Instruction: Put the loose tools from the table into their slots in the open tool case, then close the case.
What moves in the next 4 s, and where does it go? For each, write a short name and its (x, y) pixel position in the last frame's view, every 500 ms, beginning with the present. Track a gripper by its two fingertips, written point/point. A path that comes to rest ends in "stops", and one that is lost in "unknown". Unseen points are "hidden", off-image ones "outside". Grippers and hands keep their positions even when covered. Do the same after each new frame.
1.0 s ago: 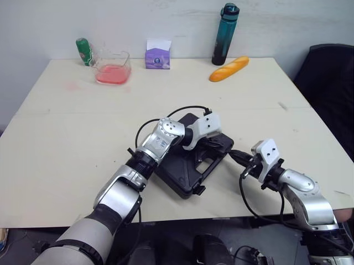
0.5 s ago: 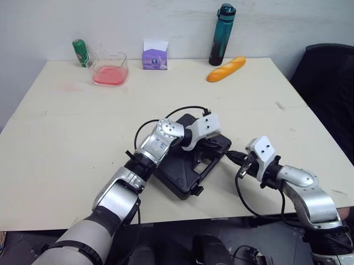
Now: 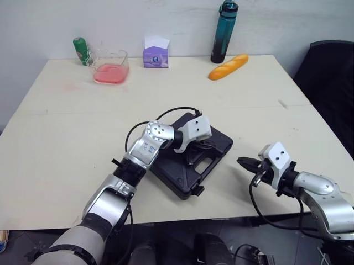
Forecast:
left gripper: (216, 146)/(215, 148) (207, 154)/(206, 157) (194, 175)/(192, 178) (192, 177)/(192, 180) (192, 178)/(191, 181) (191, 179)/(190, 181) (190, 179)/(189, 182) (185, 176)/(184, 179) (105, 137)/(119, 161)
right gripper: (238, 158)/(237, 161) (228, 173)/(227, 175) (214, 190)/(213, 193) (204, 194)/(203, 197) (200, 194)/(199, 197) (194, 186)/(194, 189) (189, 178)/(188, 182) (212, 177)/(211, 180) (287, 120)/(276, 149)

